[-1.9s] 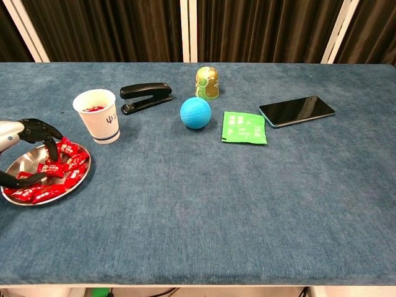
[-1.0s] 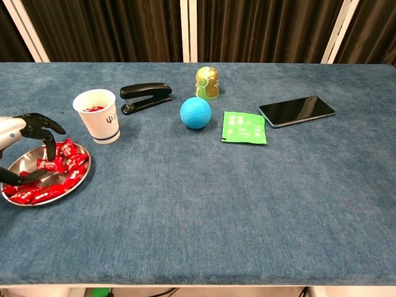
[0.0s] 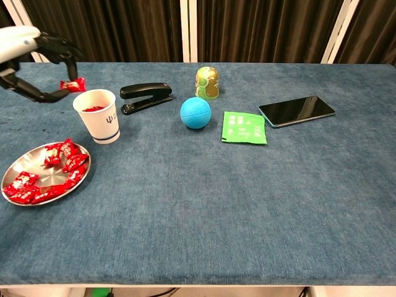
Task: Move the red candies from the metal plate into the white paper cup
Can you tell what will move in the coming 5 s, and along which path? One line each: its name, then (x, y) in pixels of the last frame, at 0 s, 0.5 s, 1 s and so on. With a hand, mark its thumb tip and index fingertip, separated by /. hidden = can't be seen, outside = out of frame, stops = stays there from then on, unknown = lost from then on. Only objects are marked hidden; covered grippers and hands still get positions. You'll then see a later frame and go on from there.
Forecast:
red wrapped candy: (73, 85) (91, 99) (97, 106) stops
red wrapped candy: (53, 155) (53, 155) (53, 155) (53, 155) (53, 155) (51, 156) (47, 159) (42, 159) (38, 150) (24, 83) (82, 92)
five-fingered robot hand: (69, 92)/(74, 80) (79, 98)/(92, 84) (28, 114)/(49, 91) (29, 146)/(52, 122) (33, 166)/(57, 141) (40, 168)/(61, 145) (41, 171)/(57, 154) (41, 169)/(51, 157) (38, 156)/(45, 147) (25, 91)/(31, 79) (82, 98)/(88, 88)

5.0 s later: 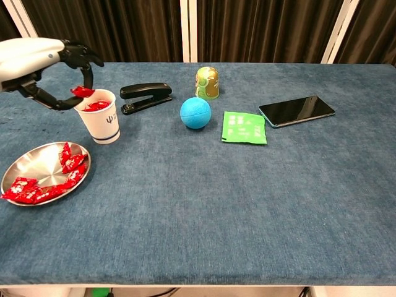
red wrapped candy: (82, 92) (88, 97) (88, 97) (88, 97) (88, 97) (88, 97) (88, 97) (87, 101) stops
red wrapped candy: (65, 154) (65, 154) (65, 154) (65, 154) (65, 154) (65, 154) (63, 156) (57, 162) (46, 153) (28, 98) (72, 88)
five-fingered robot hand: (82, 98)/(88, 88) (88, 100)/(112, 71) (43, 113)/(69, 83) (34, 140)/(60, 113) (46, 162)/(72, 137) (53, 168)/(77, 145) (54, 168)/(71, 151) (54, 170)/(64, 157) (45, 160)/(54, 148) (29, 106)/(35, 92) (72, 95)/(78, 83)

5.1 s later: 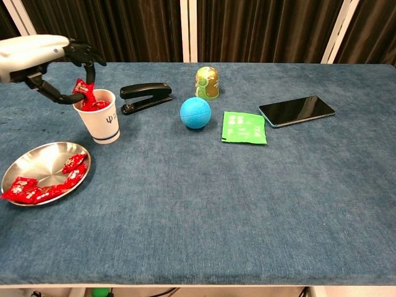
red wrapped candy: (84, 89) (93, 92) stops
red wrapped candy: (28, 196) (28, 196) (28, 196) (28, 196) (28, 196) (28, 196) (28, 195) (30, 194) (35, 190) (37, 187) (34, 176)
five-fingered robot hand: (84, 96)/(90, 84) (92, 97)/(100, 87) (81, 88)/(97, 73) (24, 114)/(43, 98) (2, 175)/(10, 149) (7, 199)/(23, 172) (14, 205)/(38, 182) (22, 203)/(42, 182) (29, 199)/(44, 182) (27, 195)/(42, 180) (22, 182)/(39, 169)

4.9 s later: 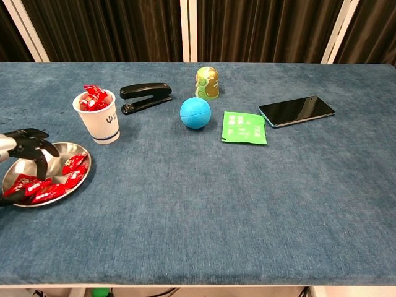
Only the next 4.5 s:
red wrapped candy: (37, 187) (22, 132) (34, 92) (70, 87) (77, 95) (81, 97) (85, 97) (81, 102) stops
five-fingered robot hand: (25, 193)/(41, 180) (11, 140)/(27, 124) (23, 100)/(38, 85) (62, 92)/(73, 81) (70, 100)/(81, 89) (75, 102)/(89, 91) (79, 100)/(97, 87) (80, 100)/(102, 82) outside outside

